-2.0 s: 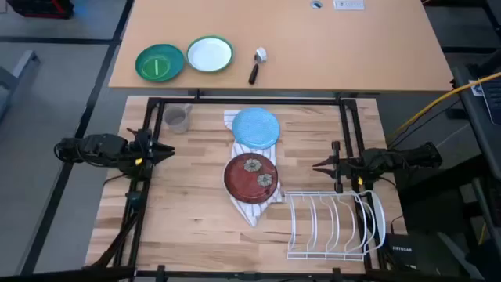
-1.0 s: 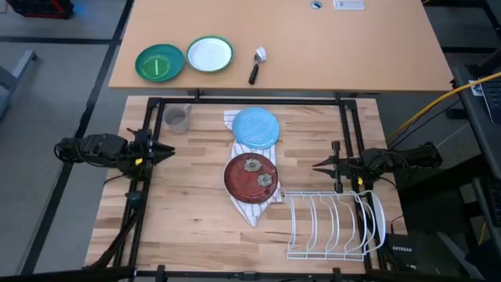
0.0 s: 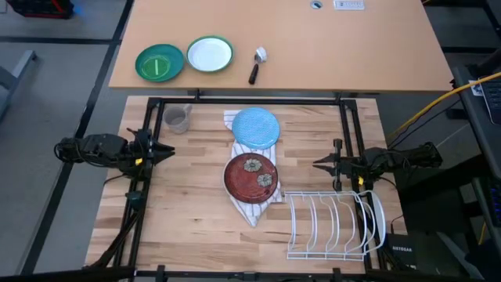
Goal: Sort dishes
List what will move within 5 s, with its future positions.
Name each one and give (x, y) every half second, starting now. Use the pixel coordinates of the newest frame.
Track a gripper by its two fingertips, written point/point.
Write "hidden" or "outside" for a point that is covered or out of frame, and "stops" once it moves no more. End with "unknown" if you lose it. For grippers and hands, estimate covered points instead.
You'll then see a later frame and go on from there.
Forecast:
robot's right gripper: (312, 165)/(312, 163) (315, 158)/(315, 156) (315, 156)/(316, 148) (292, 162)/(293, 153) (262, 179)/(260, 170) (252, 196)/(250, 187) (247, 203)/(246, 195) (248, 203)/(248, 195) (249, 208)/(249, 200) (249, 203)/(250, 195) (250, 199)/(250, 193)

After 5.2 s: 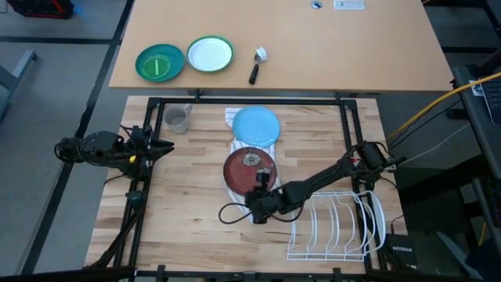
red floral plate: (250, 172) (249, 172) (248, 173) (245, 177) stops
robot's left gripper: (175, 145)/(175, 148) (175, 145)/(175, 148) (187, 154)/(187, 157) (193, 164)/(192, 167) (191, 166)/(190, 170) (193, 170)/(191, 175) (206, 174)/(203, 185) (223, 188)/(219, 199) (233, 189)/(230, 199) (234, 186)/(233, 189) (234, 188)/(234, 190)
robot's right gripper: (248, 196)/(248, 194) (247, 195)/(247, 193) (247, 195)/(247, 194) (244, 204)/(244, 202) (241, 197)/(241, 196) (241, 197)/(241, 196) (241, 198)/(241, 196) (240, 198)/(240, 197) stops

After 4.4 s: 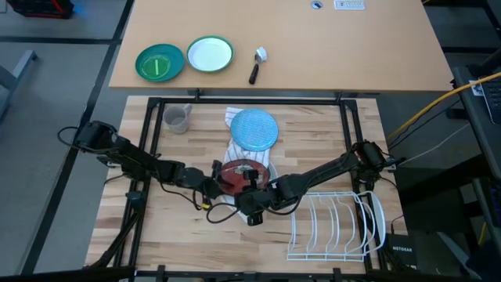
red floral plate: (243, 177) (245, 177) (247, 177) (246, 176) (245, 176) (247, 183) (254, 192) (276, 200) (297, 197) (305, 203) (308, 203)
robot's left gripper: (234, 186)/(233, 191) (234, 188)/(233, 190) (237, 187)/(237, 189) (241, 180)/(241, 181) (237, 178)/(237, 179) (232, 183)/(231, 184) (237, 191)/(237, 192) (266, 198)/(265, 199) (286, 191)/(286, 192) (301, 197)/(301, 197) (300, 196)/(301, 197)
robot's right gripper: (239, 199)/(239, 197) (240, 201)/(239, 195) (236, 197)/(234, 188) (245, 182)/(242, 173) (272, 166)/(270, 157) (287, 151)/(285, 142) (290, 141)/(288, 133) (315, 140)/(315, 132) (330, 158)/(328, 151) (332, 175)/(331, 167) (327, 181)/(326, 174)

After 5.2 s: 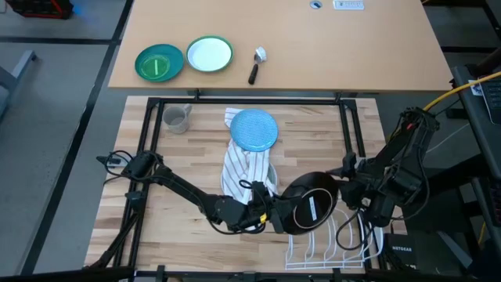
red floral plate: (308, 203) (308, 206) (308, 202) (308, 198) (308, 194) (308, 187) (308, 183) (308, 179) stops
robot's left gripper: (300, 197)/(301, 197) (301, 198)/(301, 199) (301, 197)/(301, 198) (301, 196)/(301, 197) (302, 190)/(302, 191) (300, 185)/(301, 186) (300, 184)/(300, 184) (300, 179)/(300, 180) stops
robot's right gripper: (327, 182)/(326, 174) (335, 191)/(332, 183) (347, 213)/(342, 205) (342, 218)/(337, 210) (340, 221)/(335, 213) (338, 226)/(333, 218) (336, 223)/(331, 216) (332, 204)/(328, 197) (340, 209)/(335, 201) (357, 222)/(351, 214) (363, 226)/(357, 218)

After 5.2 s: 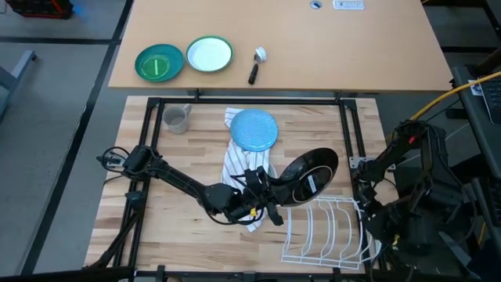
red floral plate: (306, 177) (306, 179) (306, 180) (306, 180) (303, 182) (297, 185) (287, 190) (287, 192) stops
white wire dish rack: (331, 231) (331, 231) (328, 229) (320, 221) (316, 212) (314, 208) stops
robot's left gripper: (298, 178)/(298, 179) (298, 181)/(299, 182) (299, 181)/(299, 182) (299, 181)/(299, 182) (300, 184)/(300, 185) (297, 186)/(298, 187) (289, 186)/(290, 187) (287, 185)/(289, 187) (285, 182)/(290, 188) (282, 176)/(287, 184) (264, 166)/(267, 176)
robot's right gripper: (367, 230)/(360, 221) (362, 232)/(356, 224) (350, 228)/(346, 222) (336, 215)/(336, 214) (329, 205)/(329, 205) (326, 200)/(326, 199) (326, 200)/(326, 199) (325, 200)/(325, 199) (325, 201)/(324, 201) (325, 203)/(325, 203) (328, 207)/(323, 201)

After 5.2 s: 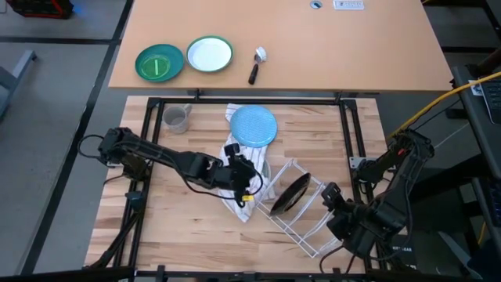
blue patterned plate: (254, 126) (254, 126) (254, 126) (254, 126) (254, 126) (254, 126) (254, 126) (256, 120) (256, 110) (255, 101) (264, 129)
robot's left gripper: (252, 162)/(254, 171) (238, 141)/(238, 150) (230, 123)/(230, 132) (231, 119)/(229, 127) (234, 124)/(231, 131) (233, 126)/(230, 132) (236, 126)/(233, 131) (237, 124)/(237, 125) (238, 116)/(238, 116) (243, 115)/(243, 115) (248, 157)/(248, 157)
robot's right gripper: (328, 210)/(324, 203) (329, 215)/(324, 208) (331, 218)/(326, 211) (326, 213)/(321, 206) (325, 213)/(320, 206) (323, 216)/(319, 209) (322, 216)/(318, 208) (322, 198)/(318, 191) (328, 140)/(328, 131) (343, 107)/(345, 98) (329, 93)/(330, 85)

